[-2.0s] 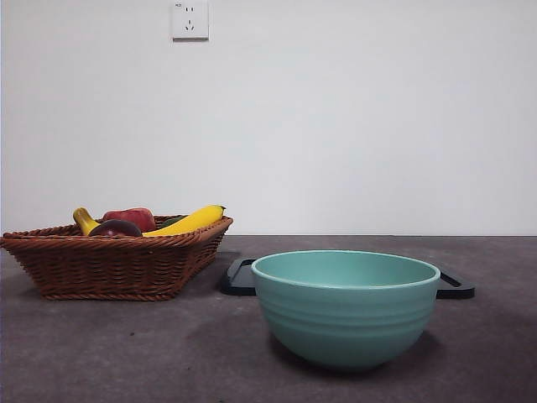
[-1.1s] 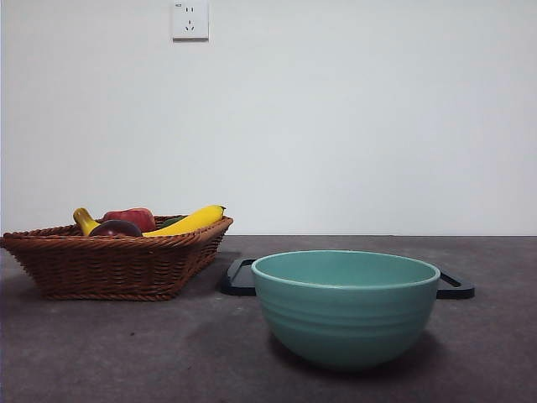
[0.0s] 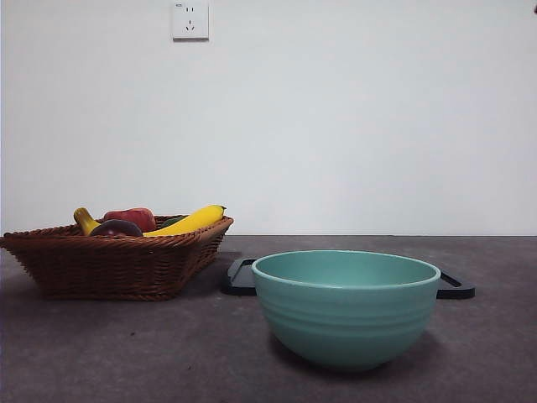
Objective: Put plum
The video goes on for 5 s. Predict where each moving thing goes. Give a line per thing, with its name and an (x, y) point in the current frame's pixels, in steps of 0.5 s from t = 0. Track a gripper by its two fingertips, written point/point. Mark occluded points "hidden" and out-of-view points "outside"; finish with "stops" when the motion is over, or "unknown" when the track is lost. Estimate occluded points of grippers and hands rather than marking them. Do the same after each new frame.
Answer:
dark red plum: (116, 246) (116, 246) (116, 246) (116, 246) (116, 246) (116, 246) (116, 246) (138, 164) (216, 50) (322, 182) (342, 260)
left gripper: outside outside (0, 49)/(54, 8) (34, 86)/(104, 49) (77, 161)/(146, 153) (84, 238)/(151, 236) (94, 243)/(143, 242) (118, 164)/(162, 164) (193, 65)/(244, 45) (294, 182)/(356, 176) (317, 252)/(373, 261)

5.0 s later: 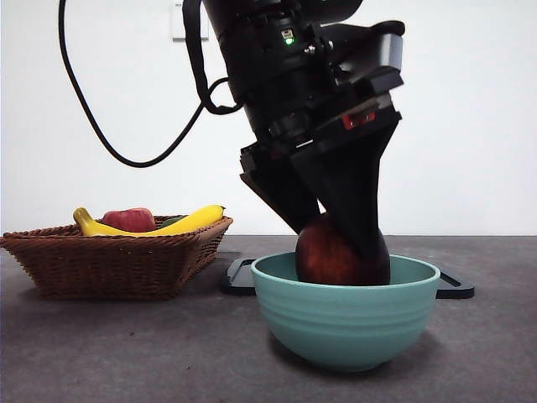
dark red plum: (342, 259) (344, 287) (345, 298) (345, 298) (345, 298) (345, 298) (345, 298) (345, 298) (339, 283) (323, 225) (328, 199)
teal bowl: (346, 309) (346, 309) (346, 309) (346, 309) (346, 309) (346, 309) (346, 309) (346, 309) (339, 293) (320, 232) (329, 207)
left gripper: (317, 251)/(373, 260) (318, 276)/(377, 289) (316, 193)/(377, 188) outside (54, 59)/(71, 0) (57, 56)/(75, 0) (63, 53)/(81, 0) stops
right gripper: outside outside outside outside (534, 29)/(535, 88) (520, 32)/(533, 94) (443, 87)/(498, 148) (389, 245)/(432, 257) (383, 272)/(405, 271) (366, 214)/(380, 213) (366, 183)/(376, 185)

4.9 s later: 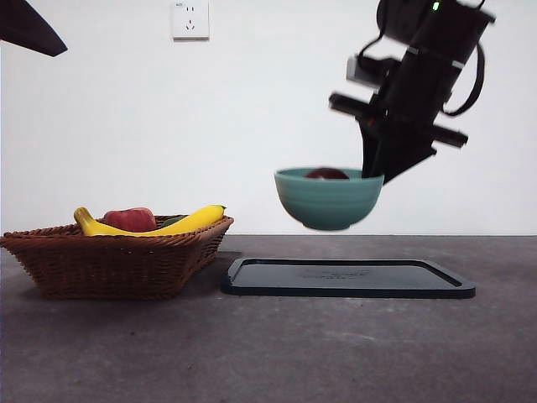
dark red plum: (327, 191) (329, 221) (331, 246) stops
teal bowl: (329, 198) (330, 229) (331, 254) stops
left gripper: (65, 51)/(83, 0) (65, 51)/(83, 0) (65, 51)/(83, 0) (65, 51)/(83, 0) (65, 51)/(83, 0) (65, 51)/(83, 0) (70, 49)/(88, 0) (151, 41)/(177, 0) (241, 96)/(279, 70) (299, 178)/(344, 167) (314, 221)/(359, 221)
right gripper: (366, 185)/(374, 186) (365, 180)/(381, 183) (364, 175)/(387, 181) (453, 0)/(477, 3) (477, 9)/(498, 38) (482, 12)/(503, 45) stops

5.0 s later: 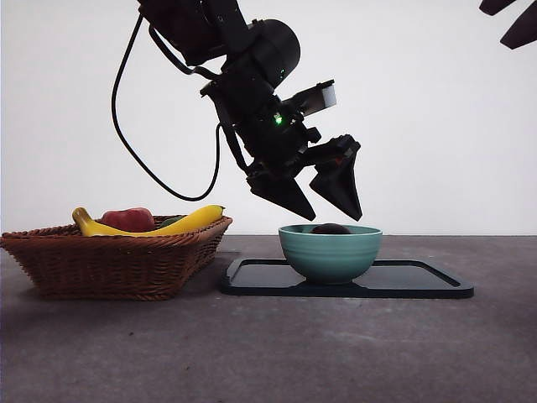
dark red plum: (331, 246) (331, 246) (332, 246) (332, 245) (315, 128) (206, 54) (105, 30) (109, 143) (120, 219) (118, 244) (118, 246)
left gripper: (314, 220)/(359, 220) (318, 236)/(360, 236) (322, 241)/(354, 243) (322, 241)/(353, 244) (303, 121)/(334, 123) (190, 48)/(227, 48) (87, 24)/(130, 24) (94, 135)/(134, 136) (107, 208)/(146, 211) (108, 234)/(149, 238) (102, 237)/(146, 239)
right gripper: (482, 12)/(503, 45) (482, 12)/(503, 45) (482, 12)/(503, 45) (482, 12)/(503, 45) (482, 11)/(503, 45) (477, 8)/(499, 42) (473, 5)/(495, 39) stops

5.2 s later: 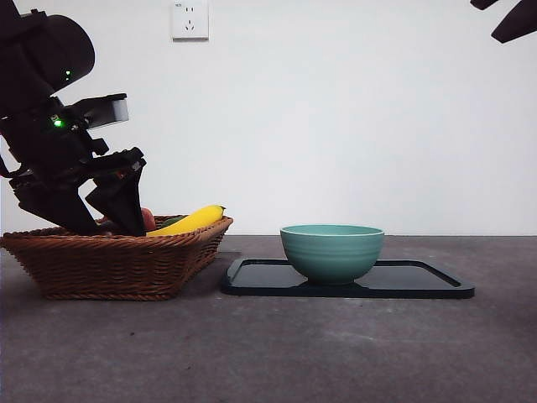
left gripper: (99, 238)/(144, 240) (103, 212)/(146, 209) (116, 139)/(157, 126) (109, 78)/(142, 32) (86, 62)/(114, 0) (74, 65)/(100, 0) (76, 64)/(101, 0) (79, 62)/(105, 0) stops
right gripper: (473, 5)/(495, 39) (473, 5)/(495, 39) (472, 4)/(493, 38) (472, 4)/(493, 38) (472, 4)/(493, 38) (472, 4)/(493, 38) (464, 4)/(488, 38) (420, 50)/(455, 77) (378, 142)/(417, 158) (362, 220)/(394, 227) (366, 235)/(377, 238)

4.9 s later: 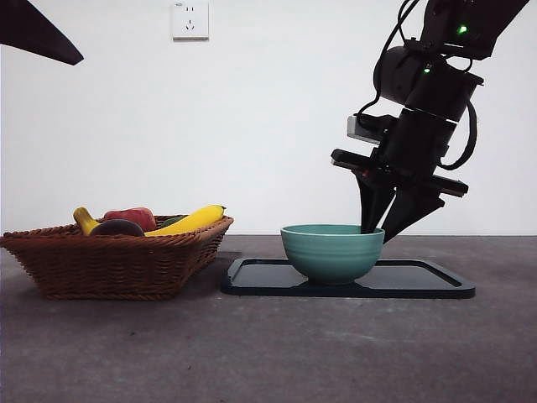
teal bowl: (332, 254) (328, 228) (343, 159) (350, 165) (345, 266) (347, 306) stops
left gripper: (81, 60)/(107, 0) (81, 60)/(107, 0) (81, 60)/(107, 0) (81, 60)/(107, 0) (81, 60)/(107, 0) (81, 60)/(107, 0) (81, 60)/(107, 0) (81, 60)/(107, 0) (77, 63)/(102, 0) (76, 64)/(101, 0) (81, 44)/(94, 14)
right gripper: (366, 240)/(378, 243) (366, 213)/(374, 213) (388, 139)/(400, 140) (399, 142)/(412, 142) (392, 239)/(404, 237) (395, 277)/(407, 275) (376, 209)/(413, 213) (401, 18)/(435, 53) (435, 4)/(464, 39) (449, 0)/(476, 35) (455, 3)/(468, 22)

